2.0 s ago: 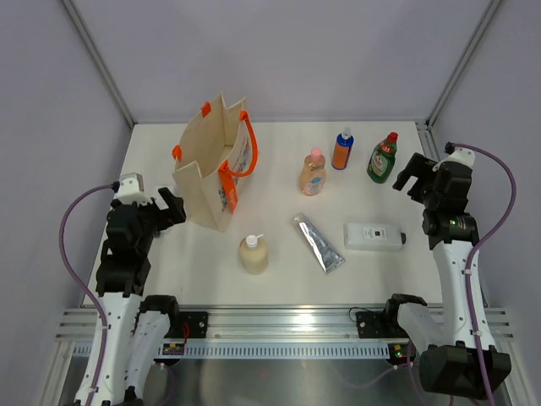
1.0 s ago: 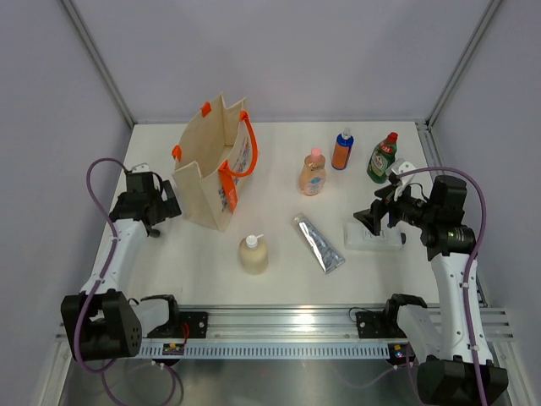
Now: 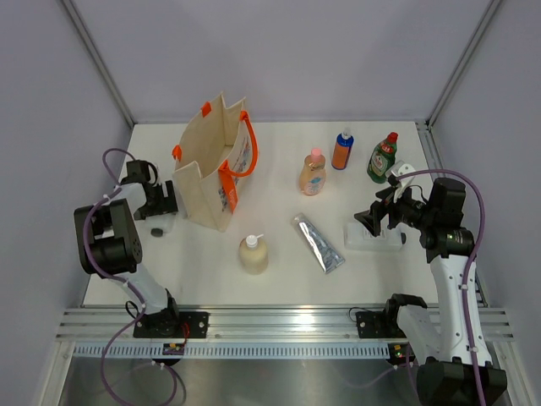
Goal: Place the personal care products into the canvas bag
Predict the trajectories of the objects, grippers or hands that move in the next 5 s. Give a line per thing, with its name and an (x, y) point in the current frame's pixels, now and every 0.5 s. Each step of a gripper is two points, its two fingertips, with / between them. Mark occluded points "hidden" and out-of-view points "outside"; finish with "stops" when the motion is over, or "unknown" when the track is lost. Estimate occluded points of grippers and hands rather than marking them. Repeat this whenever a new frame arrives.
white rectangular bottle with black cap: (162, 211) (153, 202) (143, 175) (185, 135) (206, 134) (217, 148) hidden hidden (213, 179) (213, 179) hidden
peach bottle with pink cap: (313, 174) (313, 174) (313, 174) (313, 174) (313, 174) (313, 174) (313, 174) (313, 174) (313, 174) (314, 175) (322, 185)
robot's left gripper: (150, 217)/(174, 212) (146, 213)/(167, 205) (129, 184)/(152, 172) (183, 134)/(207, 133) (198, 130)/(221, 133) (207, 157)/(227, 162) (205, 151)/(229, 157) (174, 122)/(206, 129) (172, 191)/(200, 196) (197, 196)/(220, 206) (262, 205)/(281, 225)
robot's right gripper: (355, 214)/(375, 194) (356, 214)/(376, 194) (354, 217)/(373, 196) (354, 217)/(373, 197) (355, 217)/(374, 197) (354, 218)/(373, 198) (355, 219)/(373, 199) (322, 203)/(341, 186) (306, 180)/(329, 172) (303, 166)/(319, 161) (312, 177)/(327, 169)

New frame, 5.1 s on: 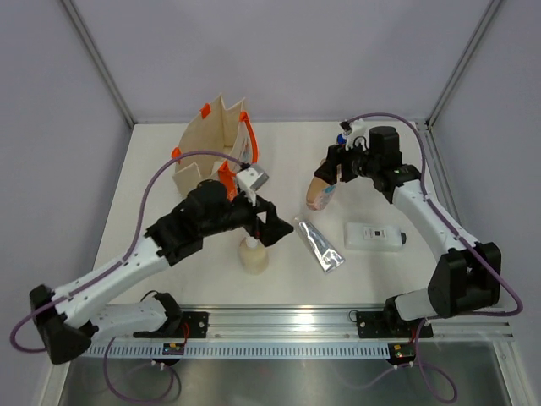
peach bottle with pink cap: (323, 186) (322, 198) (319, 196) (310, 198) (261, 183) (206, 114) (216, 135) hidden (212, 167) stops
robot's left gripper: (272, 206)/(292, 226) (305, 182)/(331, 199) (313, 185)/(333, 199) (316, 195)/(329, 206) (259, 192)/(273, 199) (199, 116)/(216, 118) (207, 147)/(225, 151) (207, 143)/(231, 149) (182, 134)/(213, 144) (198, 193)/(223, 204) (205, 200)/(226, 212)
robot's right gripper: (315, 174)/(330, 167) (322, 176)/(334, 174) (321, 174)/(330, 175) (319, 175)/(332, 175) (349, 165)/(362, 158) (346, 195)/(358, 184) (350, 197)/(361, 185) (355, 194)/(372, 181) (375, 177)/(401, 171) (374, 161)/(397, 156) (377, 151)/(390, 147)

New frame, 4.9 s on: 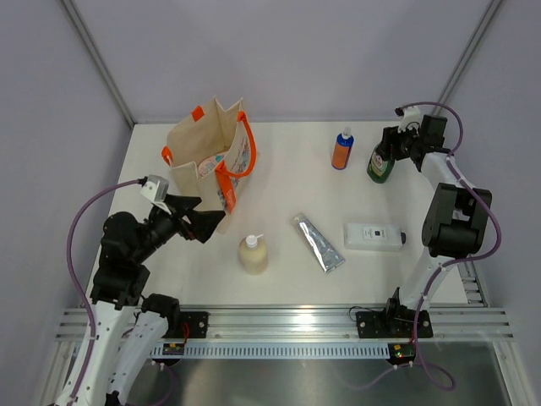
peach bottle with pink cap: (212, 167) (212, 167) (212, 167) (212, 167) (212, 167) hidden (212, 167) (212, 167) hidden (232, 156) (232, 156)
green dish soap bottle with red cap: (382, 160) (379, 167) (345, 199) (335, 205) (315, 197) (264, 167) (214, 125) (206, 131) (211, 152) (240, 172) (240, 173)
canvas bag with orange handles: (211, 164) (211, 164) (211, 164) (211, 164) (211, 164) (211, 164) (211, 164) (211, 164) (213, 164) (224, 168) (222, 167)
robot's left gripper: (202, 198)/(224, 211) (233, 209)/(250, 225) (295, 202)/(305, 224) (331, 214)/(336, 236) (333, 223)/(335, 232) (264, 187)/(271, 193) (196, 128)/(209, 130) (197, 154)/(209, 155) (197, 153)/(216, 156) (186, 133)/(215, 139) (168, 162)/(200, 169)
robot's right gripper: (377, 151)/(392, 147) (375, 158)/(388, 155) (346, 187)/(353, 176) (330, 198)/(333, 187) (328, 198)/(330, 187) (335, 190)/(344, 170) (333, 204)/(342, 186) (334, 212)/(342, 192) (338, 216)/(345, 193) (353, 226)/(359, 198) (312, 232)/(326, 211)

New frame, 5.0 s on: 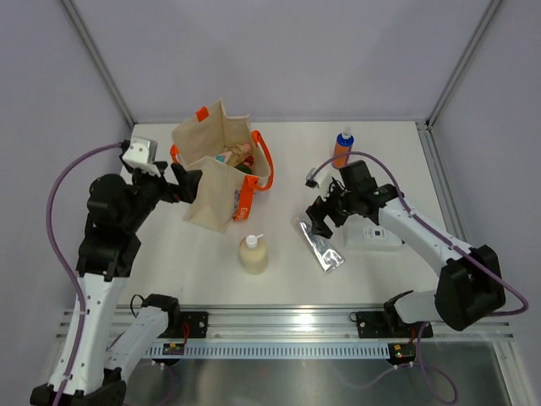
silver tube: (320, 244) (320, 244) (321, 241) (317, 218) (265, 165) (227, 135) (221, 160) (218, 162) (218, 162) (218, 162) hidden
cream pump bottle: (254, 255) (254, 255) (254, 255) (254, 255) (254, 255) (254, 255) (254, 255) (253, 254) (252, 254) (251, 253) (215, 161)
robot's left gripper: (168, 162)/(200, 169) (176, 212)/(204, 215) (180, 222)/(206, 224) (183, 223)/(208, 226) (191, 225)/(214, 230) (195, 225)/(217, 232) (203, 225)/(223, 229) (237, 253)/(263, 265) (240, 244)/(268, 253) (246, 241)/(269, 249) (219, 164)/(246, 165)
robot's right gripper: (312, 232)/(326, 211) (296, 227)/(316, 212) (299, 238)/(313, 226) (306, 197)/(313, 191) (244, 108)/(250, 98) (212, 117)/(219, 110) (214, 143)/(228, 125) (317, 182)/(328, 159) (333, 217)/(345, 194) (335, 222)/(345, 199) (336, 221)/(347, 198)

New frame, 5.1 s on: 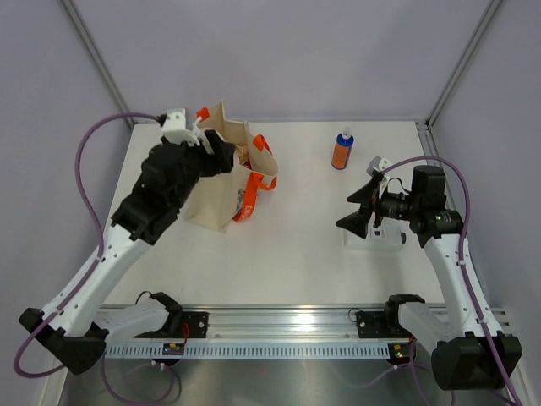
cream pump bottle: (209, 145) (217, 122) (221, 140) (234, 155) (242, 158) stops
orange and blue spray bottle: (342, 150) (342, 150) (342, 150) (342, 150) (342, 150) (337, 143) (336, 143) (333, 149) (329, 156) (327, 158) (317, 149)
robot's left gripper: (208, 148)/(235, 146) (211, 135)/(235, 132) (207, 134)/(232, 130) (200, 113)/(228, 113) (191, 139)/(220, 141) (191, 187)/(217, 195) (189, 203)/(214, 210) (189, 206)/(213, 214) (189, 211)/(213, 220) (195, 215)/(218, 221) (196, 214)/(219, 221)
robot's right gripper: (337, 222)/(347, 199) (337, 221)/(348, 199) (342, 216)/(356, 196) (349, 191)/(370, 182) (344, 157)/(366, 151) (326, 146)/(348, 138) (332, 142)/(349, 136) (333, 138)/(336, 136) (317, 128)/(338, 116) (326, 169)/(344, 157) (325, 174)/(337, 167)

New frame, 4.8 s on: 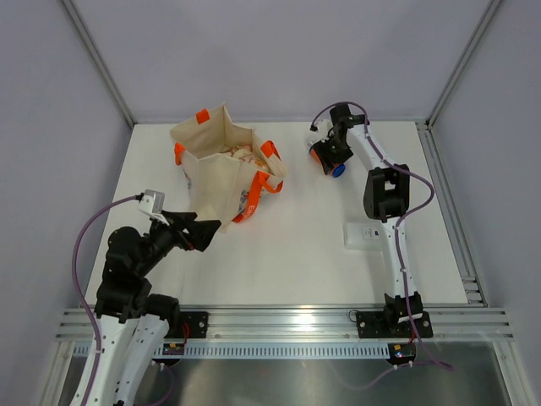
orange and blue spray bottle: (326, 157) (298, 132) (258, 128) (241, 149) (230, 162) (230, 162) (230, 162) (230, 162) (230, 162) (230, 162) hidden
white labelled bottle with black cap: (374, 237) (374, 237) (374, 237) (374, 237) (374, 237) (374, 237) (374, 237) (370, 235) (335, 185) (261, 126) (225, 135)
robot's left gripper: (197, 213)/(219, 220) (194, 216)/(217, 224) (192, 219)/(215, 228) (189, 222)/(213, 232) (192, 223)/(215, 234) (204, 220)/(224, 234) stops
robot's right gripper: (326, 174)/(337, 166) (319, 163)/(330, 155) (226, 138)/(236, 122) (230, 174)/(237, 161) (248, 165)/(255, 139) (348, 251)/(351, 224) (371, 247)/(375, 221) (370, 247)/(373, 228) (339, 203)/(349, 184) (233, 117)/(250, 106) (211, 148)/(227, 136)

